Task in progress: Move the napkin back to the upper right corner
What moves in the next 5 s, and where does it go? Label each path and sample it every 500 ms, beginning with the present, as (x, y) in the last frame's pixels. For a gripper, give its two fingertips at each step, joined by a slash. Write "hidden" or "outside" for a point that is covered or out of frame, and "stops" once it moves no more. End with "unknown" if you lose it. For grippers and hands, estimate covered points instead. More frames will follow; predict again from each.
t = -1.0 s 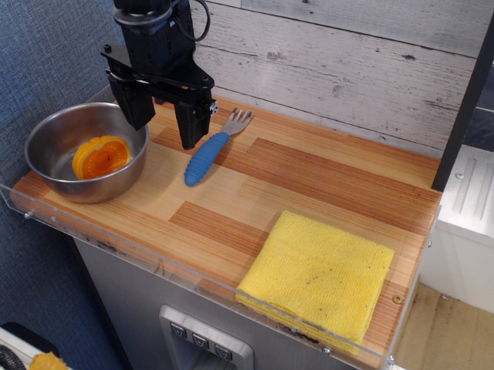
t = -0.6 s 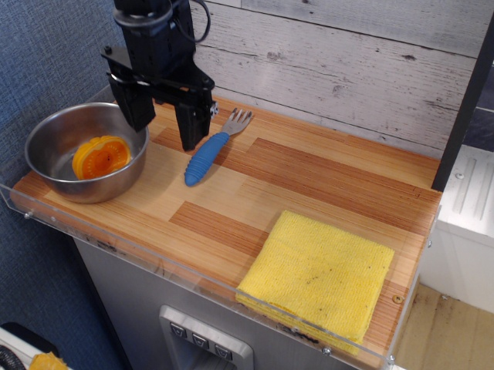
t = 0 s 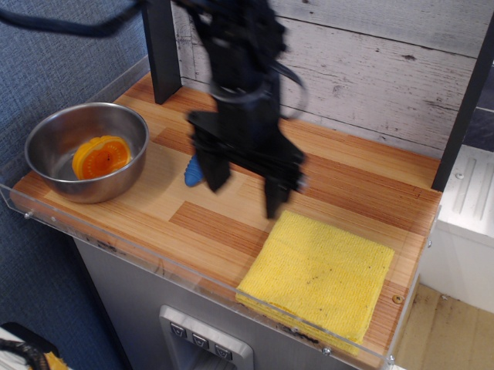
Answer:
yellow folded napkin: (317, 277) (317, 277) (317, 277) (319, 278) (322, 275) (336, 247) (353, 213) (359, 184) (359, 169) stops
black robot gripper: (215, 190)/(272, 217) (262, 239)/(324, 267) (283, 275)/(347, 301) (284, 280)/(343, 311) (287, 281)/(345, 311) (302, 256)/(359, 282) (321, 221)/(375, 244) (328, 192)/(381, 212) (330, 176)/(381, 194) (325, 166)/(377, 183) (303, 121)/(358, 138)

